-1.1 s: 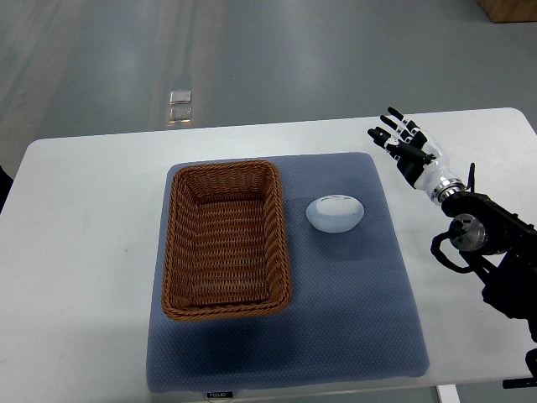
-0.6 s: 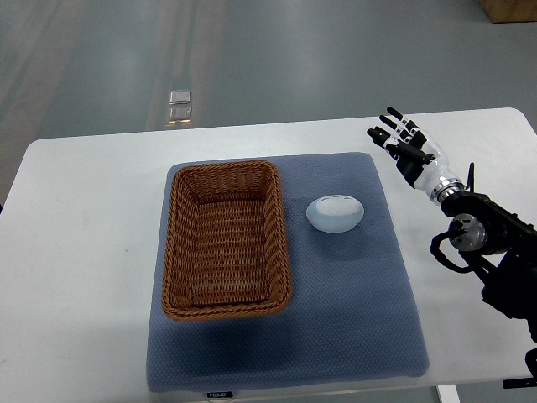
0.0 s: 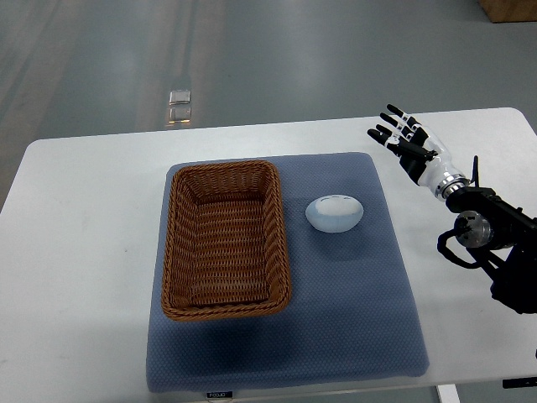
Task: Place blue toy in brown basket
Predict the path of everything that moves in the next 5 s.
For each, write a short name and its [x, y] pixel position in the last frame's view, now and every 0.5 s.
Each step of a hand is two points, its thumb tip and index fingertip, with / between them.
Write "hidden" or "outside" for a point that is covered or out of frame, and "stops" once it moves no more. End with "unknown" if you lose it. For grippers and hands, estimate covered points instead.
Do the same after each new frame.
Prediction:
light blue oval plush toy: [335, 213] [335, 213] [335, 213] [335, 213] [336, 215] [328, 174] [284, 177] [232, 193] [232, 202] [227, 203] [227, 204]
five-fingered robot hand: [373, 136]/[388, 107] [351, 144]/[358, 98] [332, 164]/[307, 110] [343, 228]/[303, 185] [350, 230]/[322, 196] [338, 182]/[323, 153] [297, 186]/[275, 156] [249, 204]/[218, 174] [241, 195]/[199, 148] [303, 115]/[313, 71] [359, 119]/[379, 94]

